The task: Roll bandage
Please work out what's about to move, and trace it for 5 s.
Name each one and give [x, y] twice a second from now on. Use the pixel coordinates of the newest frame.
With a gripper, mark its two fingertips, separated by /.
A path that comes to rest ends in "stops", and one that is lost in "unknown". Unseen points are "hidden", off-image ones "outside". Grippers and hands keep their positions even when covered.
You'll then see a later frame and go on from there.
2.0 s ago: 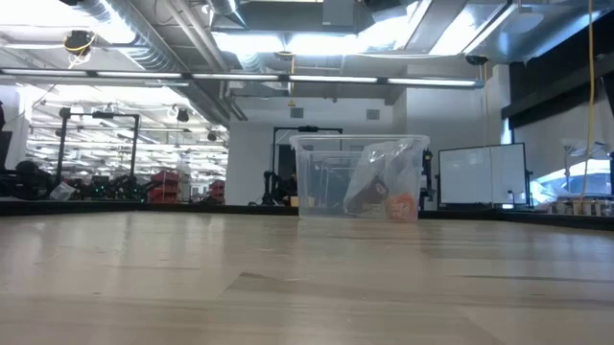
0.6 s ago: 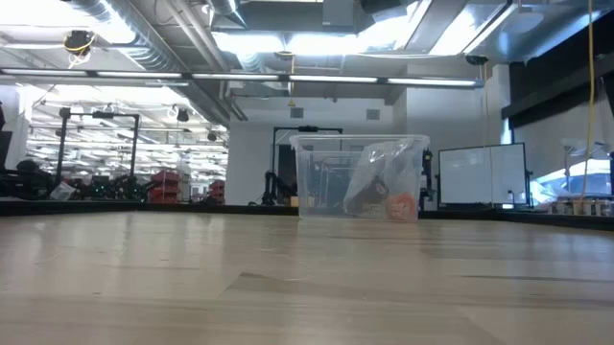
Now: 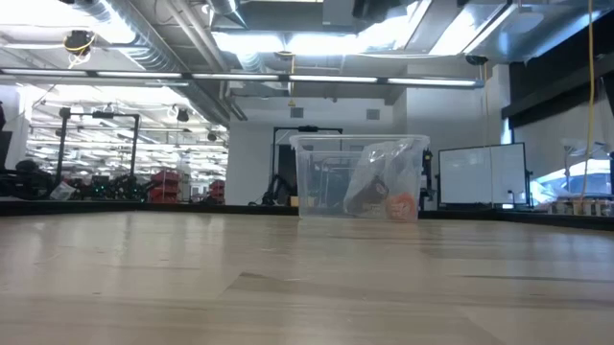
clear lid with black handle: hidden hidden hidden hidden hidden hidden hidden hidden hidden [311, 8] [292, 44]
robot's left gripper: outside outside outside outside outside outside outside outside outside outside [280, 41]/[280, 42]
robot's right gripper: outside outside outside outside outside outside outside outside outside [419, 43]/[421, 47] [448, 123]/[451, 123]

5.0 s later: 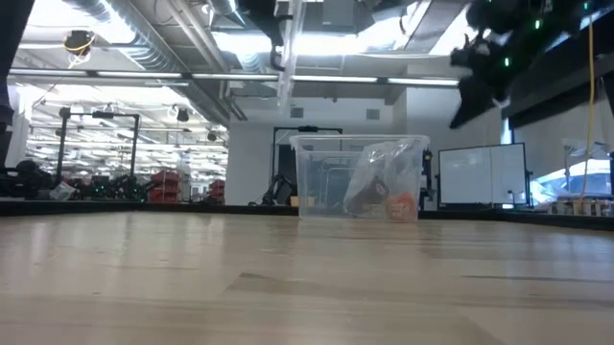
clear plastic bin: [359, 178] [359, 178] [349, 178] [338, 177] [326, 176] [324, 176] [325, 177] [328, 177] stops
clear lid with black handle: [292, 44] [288, 64] [299, 78] [315, 90] [331, 102] [322, 104] [319, 124] [327, 135] [329, 133] stops
plastic bag with bandage rolls: [382, 182] [382, 182] [373, 182] [363, 183] [352, 183] [352, 183] [354, 183] [357, 183] stops
robot's left gripper: [280, 41]/[280, 42] [275, 62]/[275, 62] [286, 83]/[286, 83] [309, 86]/[309, 86] [330, 103]/[330, 103] [320, 80]/[320, 81] [320, 120]/[320, 121] [333, 134]/[333, 137] [340, 134]/[339, 137] [341, 126]/[337, 135] [341, 98]/[337, 109]
robot's right gripper: [448, 123]/[451, 123] [443, 162]/[446, 160] [412, 168]/[414, 166] [397, 168]/[398, 166] [396, 168]/[397, 166] [396, 168]/[398, 166] [396, 168]/[398, 166] [396, 168]/[398, 166] [396, 168]/[397, 166] [396, 175]/[398, 173] [402, 175]/[403, 173]

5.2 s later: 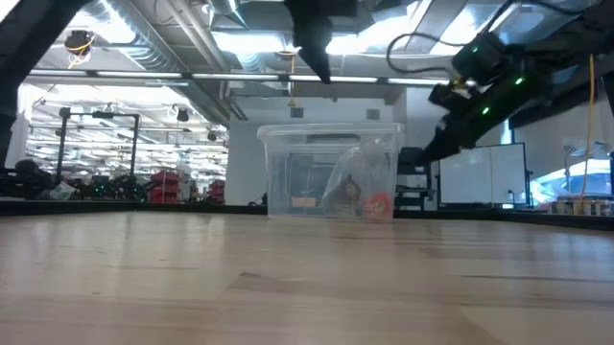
robot's left gripper: [328, 77]/[327, 84] [297, 37]/[300, 37] [281, 17]/[283, 15] [246, 17]/[245, 13] [208, 44]/[208, 44] [184, 62]/[184, 62] [175, 69]/[175, 69] [164, 74]/[164, 74] [167, 82]/[166, 82] stops
robot's right gripper: [413, 164]/[415, 163] [400, 141]/[398, 143] [386, 152]/[387, 151] [405, 74]/[403, 77] [439, 71]/[439, 71] [465, 64]/[465, 65] [471, 77]/[471, 77] [473, 86]/[473, 86] [474, 99]/[474, 99] [480, 90]/[480, 90] [478, 95]/[478, 95]

